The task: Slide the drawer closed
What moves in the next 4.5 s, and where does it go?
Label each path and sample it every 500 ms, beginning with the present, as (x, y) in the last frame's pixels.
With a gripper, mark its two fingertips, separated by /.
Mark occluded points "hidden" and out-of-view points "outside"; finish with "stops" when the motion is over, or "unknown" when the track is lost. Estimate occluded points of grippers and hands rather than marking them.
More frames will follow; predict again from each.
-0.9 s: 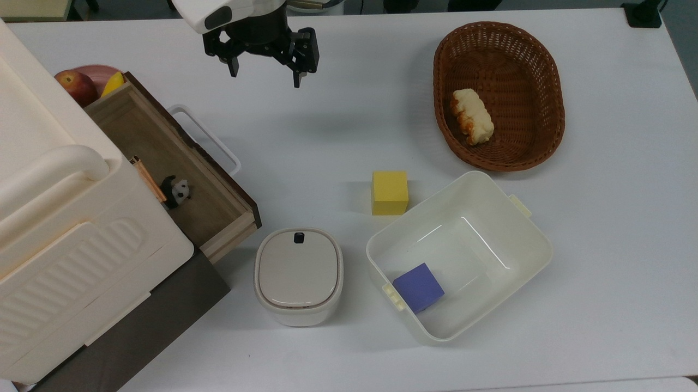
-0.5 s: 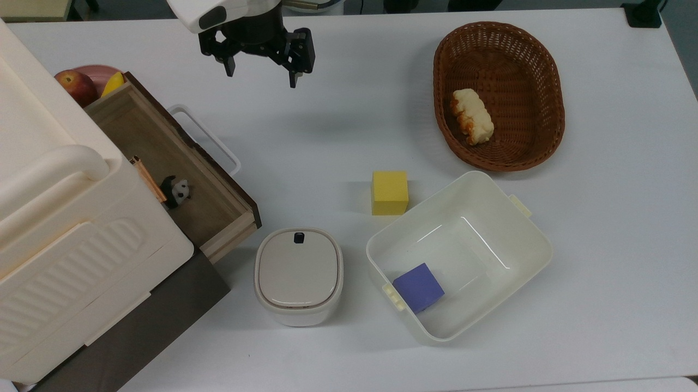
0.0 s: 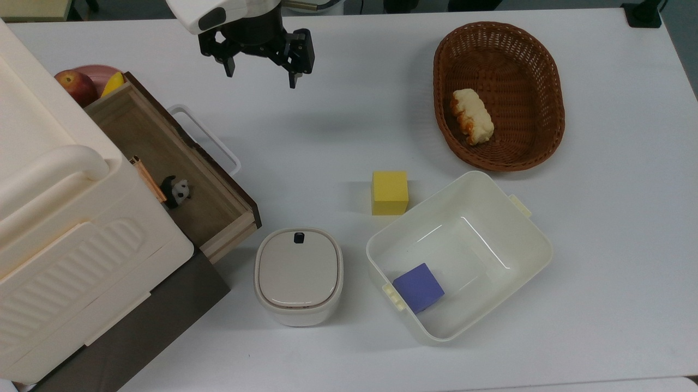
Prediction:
wooden drawer with white handle: (166, 170) (166, 170) (166, 170) (166, 170) (159, 175) (124, 201) (111, 210) stops
gripper: (234, 73)/(291, 83) (242, 77)/(284, 85) (259, 82)/(269, 84) (239, 113)/(245, 117) (228, 154)/(233, 159) (186, 173)/(192, 179) (174, 184)/(180, 191) (237, 157)/(256, 164) (211, 115)/(270, 125) (213, 104)/(271, 114)

